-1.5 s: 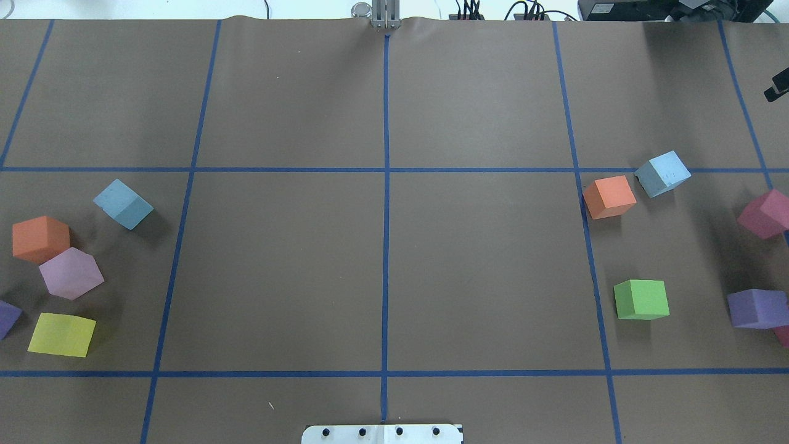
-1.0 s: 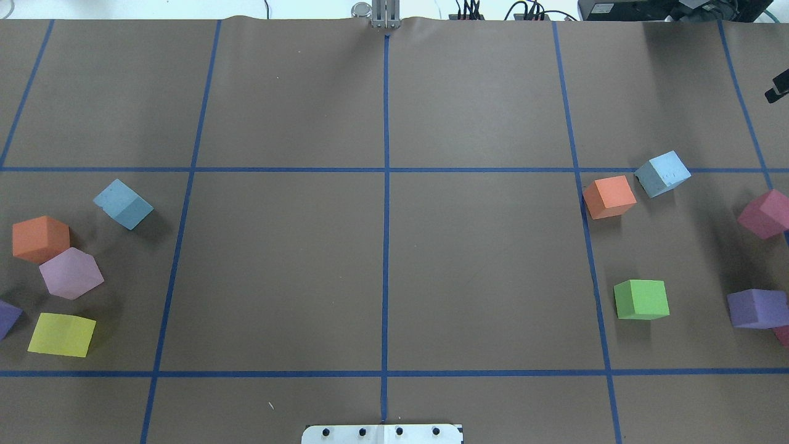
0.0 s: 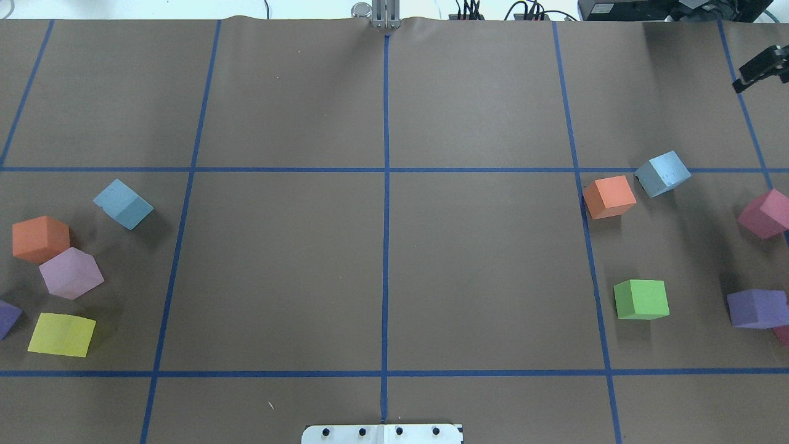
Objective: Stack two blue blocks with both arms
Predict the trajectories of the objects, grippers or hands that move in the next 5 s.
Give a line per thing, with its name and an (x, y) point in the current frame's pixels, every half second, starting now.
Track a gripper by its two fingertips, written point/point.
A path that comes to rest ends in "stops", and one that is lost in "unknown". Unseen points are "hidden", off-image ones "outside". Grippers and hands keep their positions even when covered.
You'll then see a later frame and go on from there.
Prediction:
light blue block: (662, 174) (662, 174) (662, 174) (662, 174) (662, 174) (662, 174) (658, 174) (664, 136) (619, 115) (574, 122) (534, 152)
robot's left gripper: outside outside outside outside outside outside outside outside outside (69, 113)/(105, 124) (123, 154)/(153, 174)
robot's right gripper: (730, 89)/(772, 80) (659, 114)/(696, 103) (652, 148)/(687, 135) (649, 165)/(683, 151) (649, 171)/(682, 158) (648, 176)/(678, 164) (646, 170)/(667, 161) (652, 125)/(673, 119) (612, 91)/(636, 87) (558, 118)/(584, 113) (520, 151)/(545, 143)

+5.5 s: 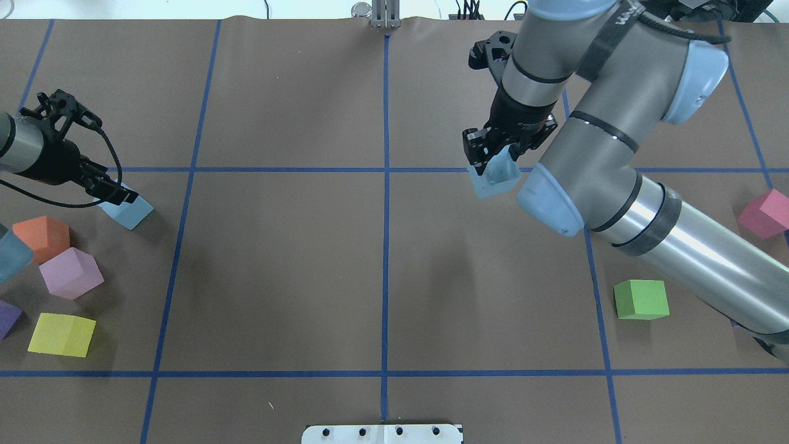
light blue block: (494, 174) (449, 200) (423, 214) (405, 226) (398, 232) (391, 230) stops
robot's left gripper: (106, 176)/(134, 200) (108, 181)/(137, 204) (111, 176)/(140, 200) (106, 181)/(134, 206) (107, 182)/(135, 207) (106, 182)/(134, 207) (106, 182)/(135, 207) (107, 183)/(136, 207) (107, 184)/(135, 209) (112, 186)/(140, 210) (117, 192)/(139, 212)
robot's right gripper: (471, 176)/(498, 169) (419, 202)/(447, 198) (405, 212)/(432, 208) (392, 221)/(419, 218) (384, 230)/(410, 228) (379, 228)/(404, 227) (375, 227)/(401, 226) (368, 213)/(412, 212) (401, 179)/(451, 179) (460, 151)/(509, 148) (533, 121)/(581, 113)

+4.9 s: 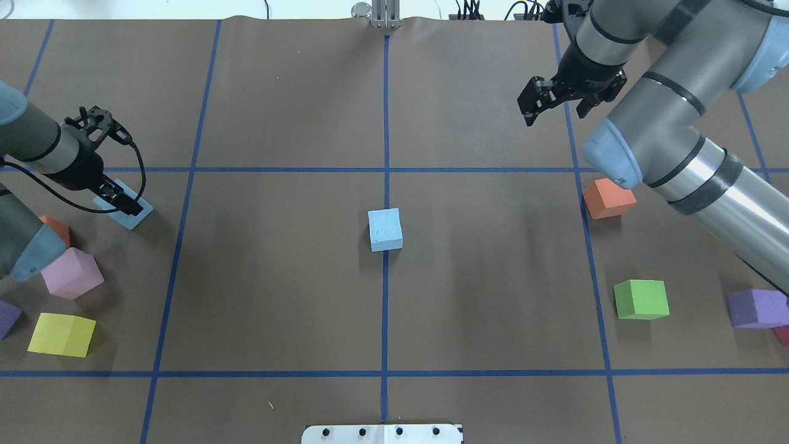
light blue block: (123, 205) (167, 191) (211, 177) (270, 178) (338, 208) (366, 213) (380, 217) stops
robot's left gripper: (116, 192)/(140, 212) (130, 188)/(150, 204) (189, 156)/(209, 170) (274, 169)/(299, 180) (342, 201)/(369, 212) (366, 202)/(394, 212) (370, 208)/(399, 216) (372, 213)/(400, 221) (371, 212)/(403, 221) (362, 192)/(407, 204) (275, 96)/(321, 104)
robot's right gripper: (523, 124)/(571, 117) (590, 105)/(637, 94) (635, 97)/(682, 84) (709, 92)/(756, 76) (782, 86)/outside outside stops

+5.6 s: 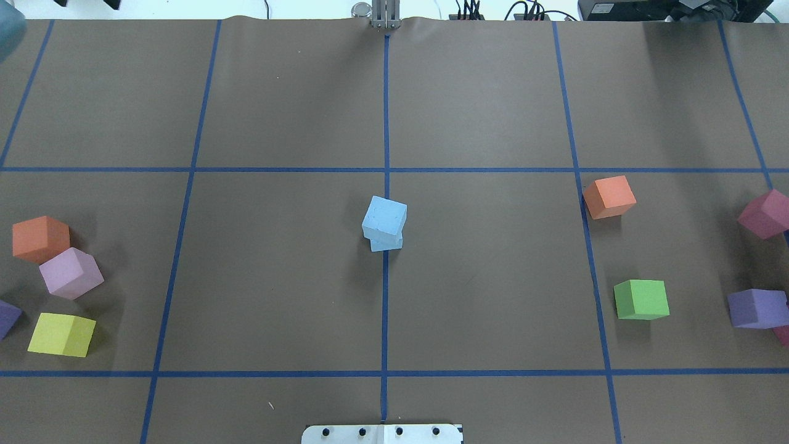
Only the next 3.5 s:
robot's left gripper: (65, 3)/(113, 6) outside outside outside outside outside stops

